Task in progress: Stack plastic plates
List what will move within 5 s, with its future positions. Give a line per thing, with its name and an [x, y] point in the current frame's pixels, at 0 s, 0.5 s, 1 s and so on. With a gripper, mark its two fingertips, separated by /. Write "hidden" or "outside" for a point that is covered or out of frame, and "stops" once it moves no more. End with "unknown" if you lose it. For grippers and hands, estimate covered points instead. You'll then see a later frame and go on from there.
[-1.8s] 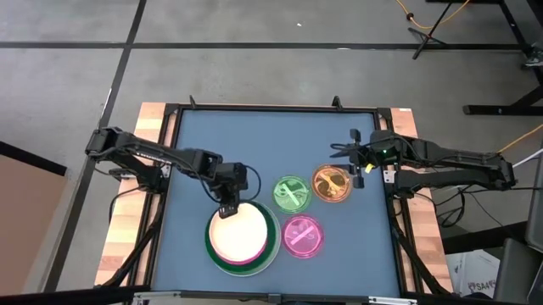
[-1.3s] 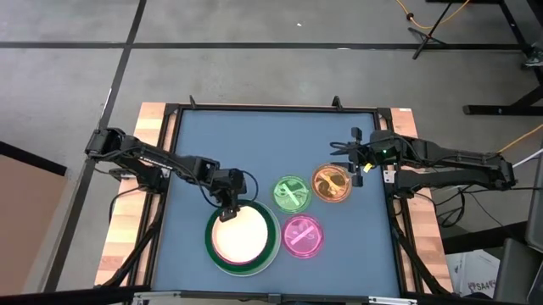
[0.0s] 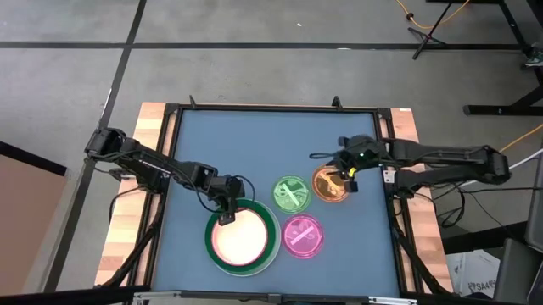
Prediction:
translucent orange plate: [332, 183] [332, 183] [331, 183] [325, 172] [321, 164] [320, 163] [319, 162] [318, 162] [318, 162] [320, 162] [324, 171]
translucent green plate: [332, 184] [332, 184] [331, 184] [325, 173] [321, 164] [320, 164] [319, 163] [318, 163] [318, 163] [320, 163] [324, 172]
robot's left gripper: [239, 207]/[239, 212] [239, 207]/[239, 212] [239, 207]/[239, 212] [244, 207]/[244, 211] [256, 193]/[257, 198] [257, 182]/[259, 186] stops
robot's right gripper: [327, 173]/[326, 166] [327, 180]/[326, 174] [329, 179]/[329, 173] [322, 167]/[322, 161] [319, 162]/[320, 157] [316, 160]/[317, 154] [321, 163]/[321, 156] [324, 184]/[322, 178] [327, 183]/[325, 177] [328, 188]/[326, 183] [328, 196]/[328, 195]

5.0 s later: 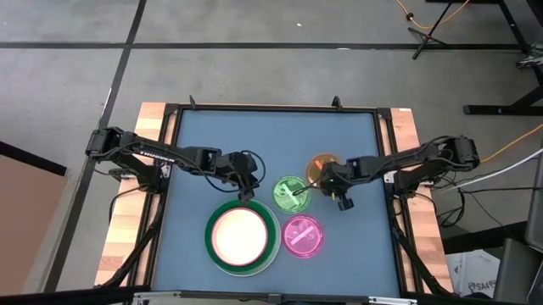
translucent orange plate: [324, 171] [327, 182] [329, 193] [319, 189] [311, 181] [306, 165] [301, 152] [300, 151] [300, 151] [300, 153] [297, 148]
translucent green plate: [324, 172] [327, 183] [329, 194] [319, 190] [311, 182] [307, 168] [303, 157] [302, 156] [303, 156] [305, 160] [311, 168]
robot's left gripper: [258, 181]/[260, 186] [258, 181]/[260, 186] [258, 181]/[260, 186] [259, 181]/[261, 186] [267, 179]/[268, 184] [267, 176]/[269, 181] [274, 175]/[276, 180] [280, 160]/[281, 165] [282, 155]/[283, 161] [284, 153]/[284, 159] [287, 157]/[287, 162]
robot's right gripper: [328, 196]/[328, 195] [337, 212]/[337, 212] [336, 211]/[336, 211] [329, 210]/[329, 210] [317, 195]/[317, 195] [315, 170]/[315, 170] [312, 162]/[312, 162] stops

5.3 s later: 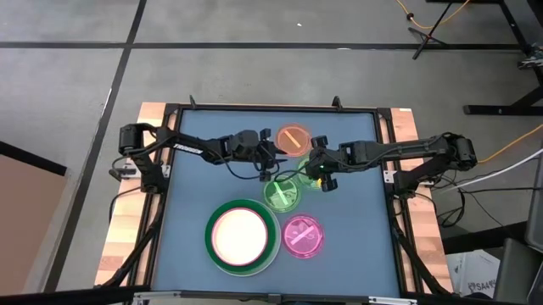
translucent green plate: [315, 173] [315, 173] [315, 172] [315, 172] [315, 171] [315, 169] [309, 167] [301, 166] [293, 164] [288, 165] [287, 167]
robot's left gripper: [287, 155]/[287, 160] [286, 154]/[287, 159] [286, 154]/[287, 159] [286, 154]/[287, 159] [286, 154]/[287, 159] [287, 154]/[287, 160] [288, 164]/[288, 169] [289, 173]/[288, 179] [289, 173]/[288, 178] [286, 174]/[285, 180] [285, 175]/[284, 178]
robot's right gripper: [311, 163]/[311, 163] [316, 180]/[316, 180] [325, 193]/[320, 185] [326, 194]/[322, 185] [326, 189]/[324, 185] [325, 184]/[325, 184] [318, 181]/[318, 181] [307, 176]/[307, 176] [303, 175]/[303, 175] [298, 176]/[298, 176] [298, 176]/[298, 176]

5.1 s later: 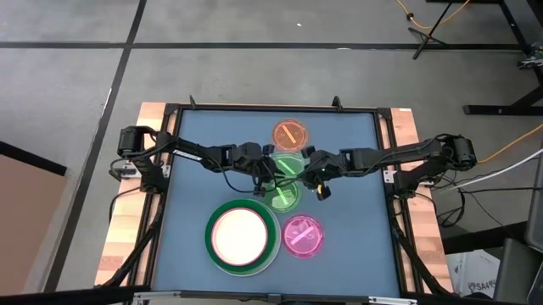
translucent green plate: [287, 167] [285, 170] [283, 168] [265, 197] [251, 222] [246, 229] [243, 230] stops
robot's left gripper: [285, 175]/[284, 177] [285, 175]/[285, 175] [281, 173]/[281, 173] [263, 204]/[263, 204] [244, 234]/[244, 234] [240, 241]/[240, 241] [239, 246]/[239, 247] [240, 244]/[238, 249] [241, 245]/[240, 251] [243, 247]/[242, 253] [253, 230]/[252, 236]
robot's right gripper: [298, 176]/[298, 176] [299, 176]/[298, 172] [308, 169]/[307, 165] [312, 166]/[310, 161] stops

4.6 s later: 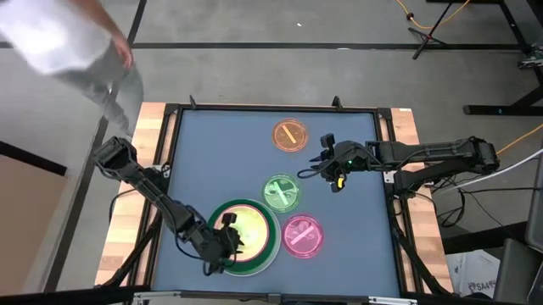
translucent orange plate: [289, 135] [289, 135] [289, 135] [289, 135] [289, 135] [289, 135] [290, 134] [291, 133] [291, 135] [285, 145] [279, 155]
robot's left gripper: [244, 246]/[243, 252] [256, 223]/[255, 229] [268, 198]/[268, 203] [270, 179]/[271, 184] [270, 176]/[271, 181] [271, 176]/[271, 181] [271, 176]/[272, 181] [271, 176]/[272, 181] [271, 176]/[272, 181] [275, 175]/[275, 180] [280, 172]/[280, 177]
robot's right gripper: [311, 166]/[310, 161] [311, 165]/[310, 161] [311, 159]/[310, 149] [307, 143]/[305, 132] [304, 147]/[300, 138] [302, 150]/[298, 142] [302, 149]/[300, 144] [302, 146]/[301, 146] [301, 147]/[301, 147] [295, 156]/[295, 156] [290, 168]/[290, 168]

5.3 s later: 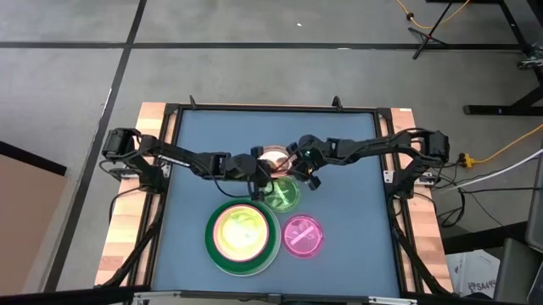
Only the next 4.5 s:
translucent orange plate: [275, 161] [272, 160] [272, 161] [271, 161] [272, 162] [272, 165] [272, 165] [274, 169] [276, 182] [261, 207]
robot's left gripper: [278, 173]/[278, 178] [272, 174]/[272, 179] [267, 173]/[267, 178] [267, 173]/[267, 178] [267, 174]/[267, 177] [267, 175]/[267, 176] [267, 175]/[267, 175] [271, 179]/[271, 179] [271, 193]/[271, 193] [254, 220]/[254, 220]
robot's right gripper: [286, 173]/[286, 173] [282, 172]/[282, 172] [281, 172]/[281, 172] [280, 172]/[280, 172] [280, 172]/[280, 172] [280, 172]/[280, 170] [287, 167]/[284, 163] [301, 163]/[298, 158] stops

